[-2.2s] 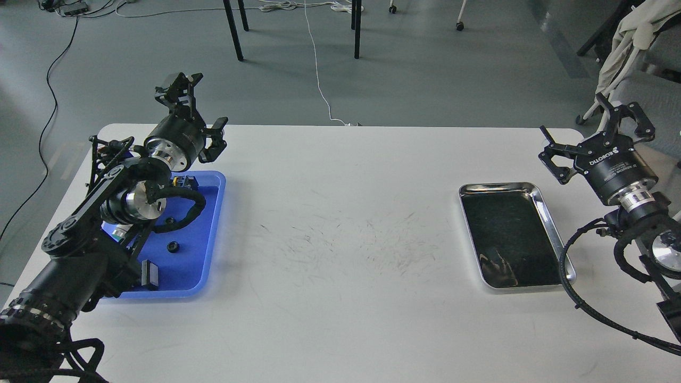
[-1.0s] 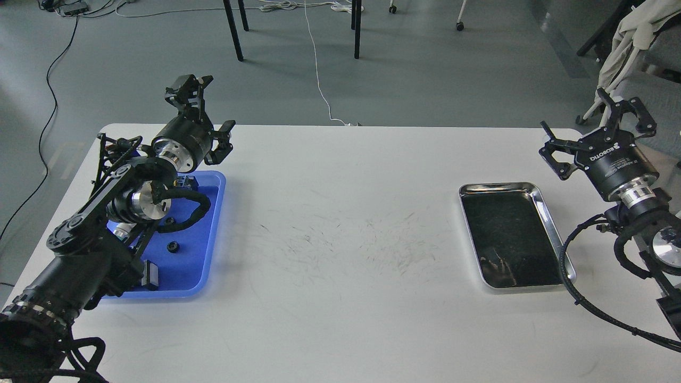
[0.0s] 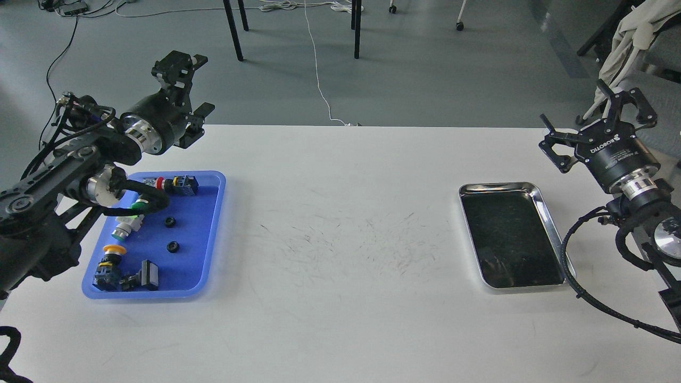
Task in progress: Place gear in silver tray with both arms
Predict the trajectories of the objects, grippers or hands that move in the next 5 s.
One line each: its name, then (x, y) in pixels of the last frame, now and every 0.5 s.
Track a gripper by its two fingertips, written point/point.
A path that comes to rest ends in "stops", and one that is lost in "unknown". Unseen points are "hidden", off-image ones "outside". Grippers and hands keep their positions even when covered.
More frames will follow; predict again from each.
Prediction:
robot's left gripper: (200, 60)/(209, 104) (173, 85)/(152, 115) (168, 178)/(126, 173) (183, 214)/(146, 204) (191, 218)/(158, 209) (185, 224)/(159, 217) (180, 224)/(163, 219) (172, 222)/(166, 221) (208, 169)/(202, 167) (372, 201)/(366, 197) (409, 235)/(404, 232)
robot's right gripper: (598, 82)/(545, 113) (613, 73)/(558, 105) (623, 69)/(568, 102) (642, 61)/(584, 94) (648, 57)/(588, 90) (649, 54)/(588, 87) (648, 53)/(588, 86) (649, 53)/(588, 86) (647, 53)/(587, 86) (660, 51)/(599, 86) (659, 52)/(598, 88)

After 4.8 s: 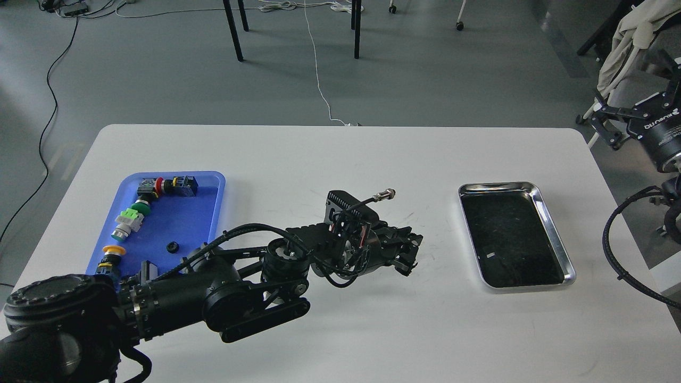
robot's left gripper: (418, 238)/(412, 234) (402, 239)/(396, 235) (404, 251)/(391, 243) (427, 238)/(389, 229) (340, 106)/(320, 135) (213, 103)/(221, 144) (193, 102)/(205, 143) (183, 101)/(196, 142) (179, 100)/(191, 142) (175, 99)/(187, 140) (173, 97)/(186, 139)
robot's right gripper: (659, 52)/(599, 87) (659, 54)/(598, 89) (659, 56)/(599, 91) (655, 59)/(596, 94) (642, 50)/(584, 89) (501, 73)/(490, 123) (383, 198)/(420, 203) (382, 237)/(420, 230) (378, 248)/(415, 238) (369, 255)/(403, 243) (373, 256)/(399, 247)

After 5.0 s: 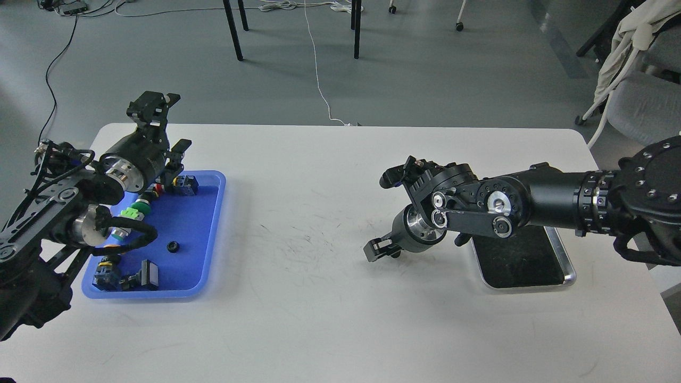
small black gear: (395, 252) (393, 253) (393, 243) hidden (501, 211) stops
robot's left gripper: (173, 97)/(186, 139) (169, 96)/(182, 138) (169, 97)/(181, 139) (174, 99)/(186, 140) (172, 99)/(184, 140) (172, 99)/(184, 141) (155, 99)/(166, 141) (157, 154)/(137, 182) (188, 229)/(152, 220) (182, 244)/(148, 229) (187, 248)/(161, 236)
robot's right gripper: (374, 256)/(398, 247) (388, 253)/(393, 251) (398, 208)/(400, 207) (489, 179)/(492, 179) (502, 207)/(506, 208) (471, 179)/(509, 187) outside/(493, 26) (571, 78)/(528, 111) (541, 123)/(504, 154) (535, 128)/(498, 159) (533, 128)/(497, 159)

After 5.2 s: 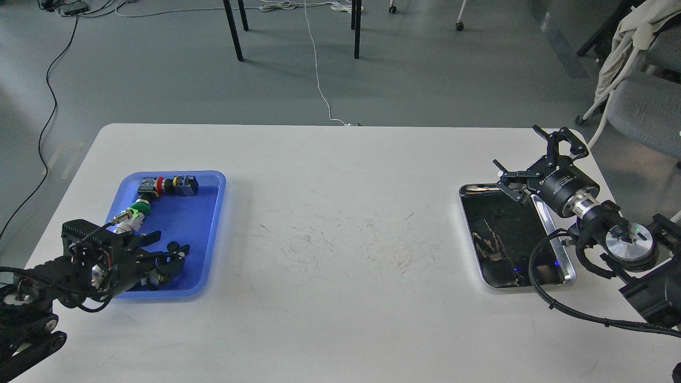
small black gear: (172, 247) (173, 247) hidden hidden hidden hidden hidden (383, 246) stops
robot's left gripper: (186, 247)/(165, 237) (177, 245)/(174, 243) (184, 202)/(181, 201) (327, 190)/(325, 189) (391, 229)/(388, 227) (391, 235)/(386, 232) (403, 249)/(371, 228) (391, 157)/(354, 158) (220, 68)/(222, 109) (162, 71)/(172, 114) (166, 74)/(176, 117)
robot's right gripper: (533, 128)/(497, 159) (534, 126)/(497, 158) (534, 122)/(497, 153) (537, 111)/(499, 143) (544, 111)/(505, 143) (548, 115)/(509, 147) (541, 112)/(503, 144) (472, 74)/(449, 120) (353, 131)/(381, 160) (339, 233)/(378, 223) (357, 244)/(394, 230)

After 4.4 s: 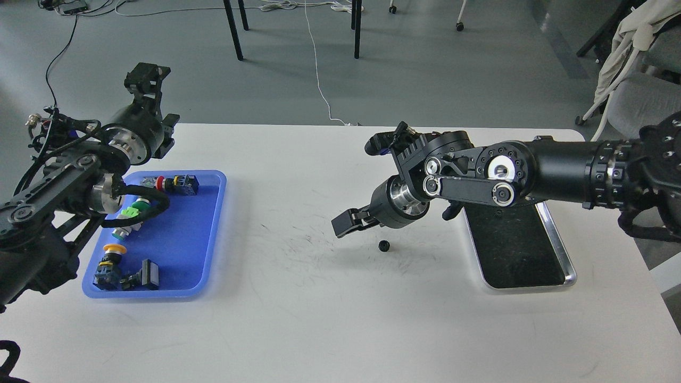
small black gear: (383, 246) (383, 246) (383, 246) (383, 246) (383, 246) (383, 246) (384, 243) (382, 212) (454, 216) (512, 237) (507, 243)
robot's left gripper: (162, 70)/(173, 113) (166, 74)/(176, 117) (167, 74)/(177, 117) (168, 75)/(177, 117) (168, 75)/(178, 117) (168, 75)/(178, 118) (167, 75)/(177, 117) (166, 74)/(175, 117) (169, 75)/(178, 118) (178, 79)/(186, 121) (177, 78)/(186, 120)
robot's right gripper: (339, 231)/(379, 222) (355, 243)/(392, 230) (369, 246)/(402, 234) (369, 246)/(399, 236) (371, 246)/(396, 238) (375, 245)/(392, 240) (382, 243)/(385, 242) (373, 213)/(374, 213) (503, 207)/(504, 207) (510, 237)/(513, 237) (495, 236)/(519, 238)

